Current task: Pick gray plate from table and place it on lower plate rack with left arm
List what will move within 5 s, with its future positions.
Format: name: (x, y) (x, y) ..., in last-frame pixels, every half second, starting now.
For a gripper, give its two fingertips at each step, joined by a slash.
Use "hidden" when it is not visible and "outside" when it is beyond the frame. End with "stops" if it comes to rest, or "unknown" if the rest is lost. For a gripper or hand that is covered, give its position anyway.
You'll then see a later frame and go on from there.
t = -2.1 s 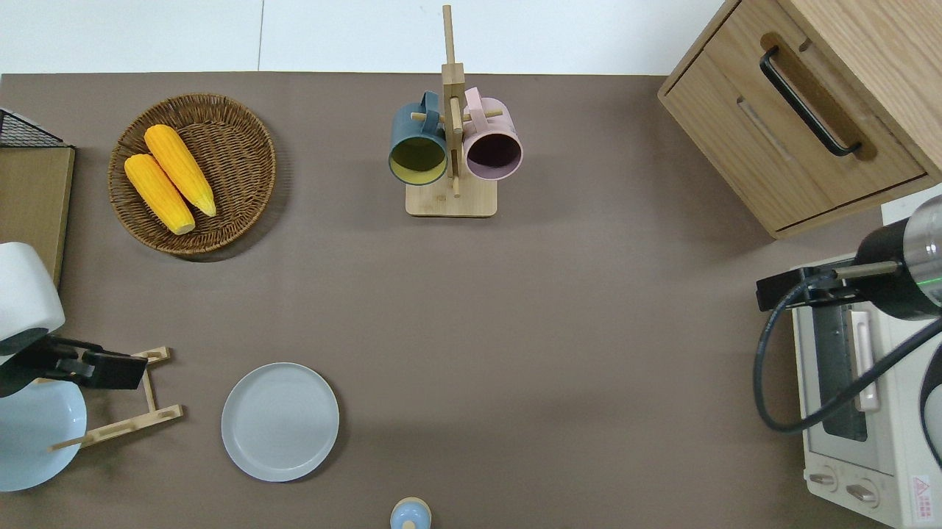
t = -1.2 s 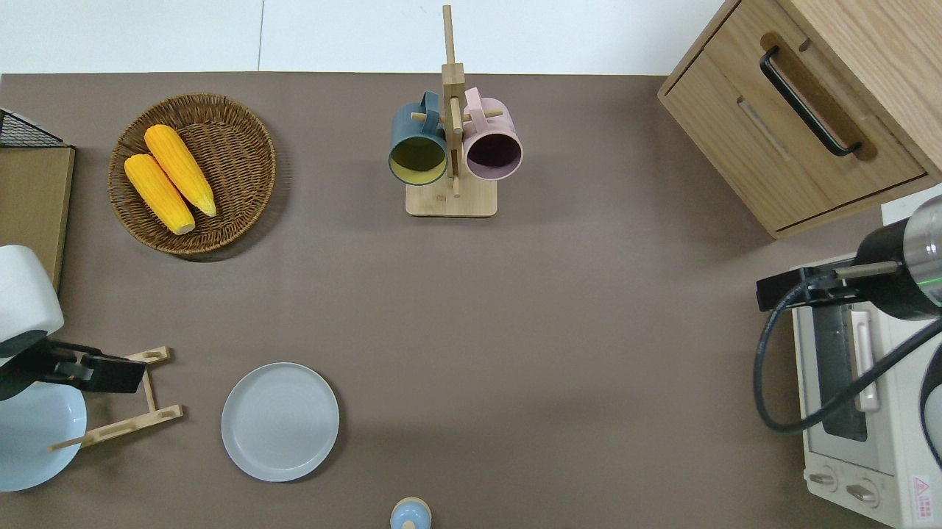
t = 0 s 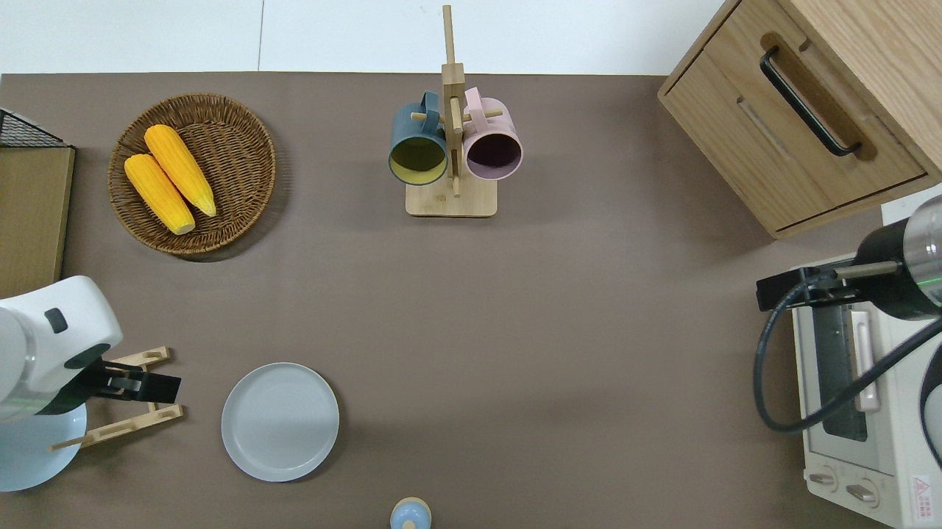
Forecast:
robot's left gripper: (173, 390)/(101, 378) (204, 405)/(140, 395) (231, 413)/(172, 403) (244, 417)/(188, 407) (255, 413)/(202, 402) (265, 409)/(214, 398) (266, 408)/(216, 397) (252, 402)/(233, 398) (248, 402)/(240, 400) (238, 414)/(231, 412) (225, 417)/(223, 416)

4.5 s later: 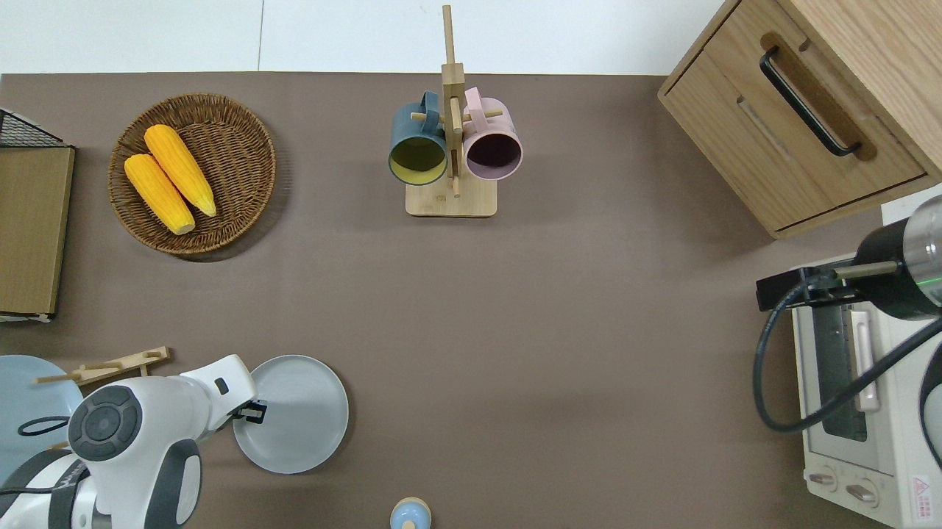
gray plate: (291, 414) (285, 420) (279, 425) (272, 430) (257, 433) (212, 442) (161, 445) (121, 439) (89, 430) (85, 416) (81, 403)
robot's left gripper: (239, 413)/(232, 412) (225, 417)/(224, 416) (223, 418)/(221, 417) (213, 420)/(212, 420) (199, 421)/(197, 421) (146, 430)/(144, 429) (84, 441)/(81, 441) (35, 453)/(32, 454) (12, 459)/(8, 460) (11, 443)/(8, 445) (11, 437)/(8, 438)

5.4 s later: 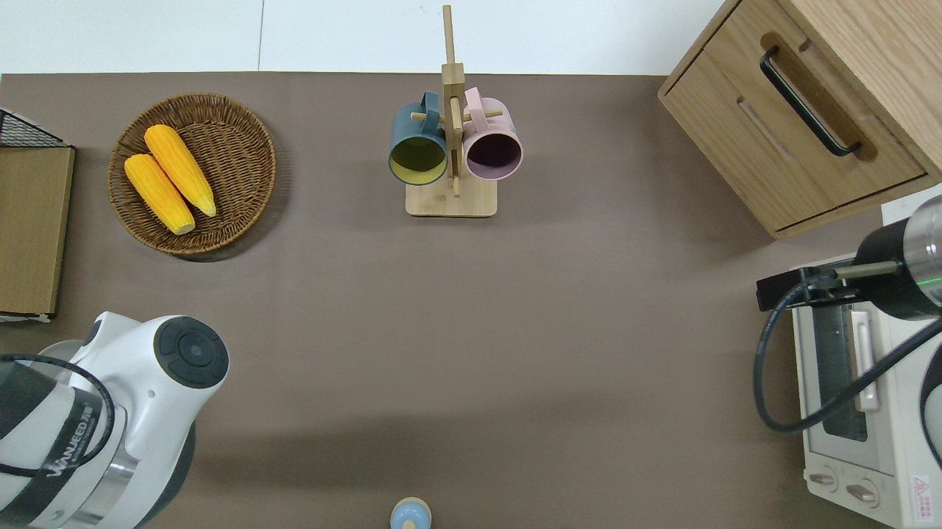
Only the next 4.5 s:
robot's left gripper: (22, 440)/(19, 441) (47, 441)/(45, 442) (55, 439)/(52, 440) (80, 427)/(36, 450) (95, 411)/(24, 448) (121, 383)/(45, 423) (149, 361)/(63, 397) (188, 357)/(101, 381) (205, 350)/(125, 345) (209, 354)/(134, 339)

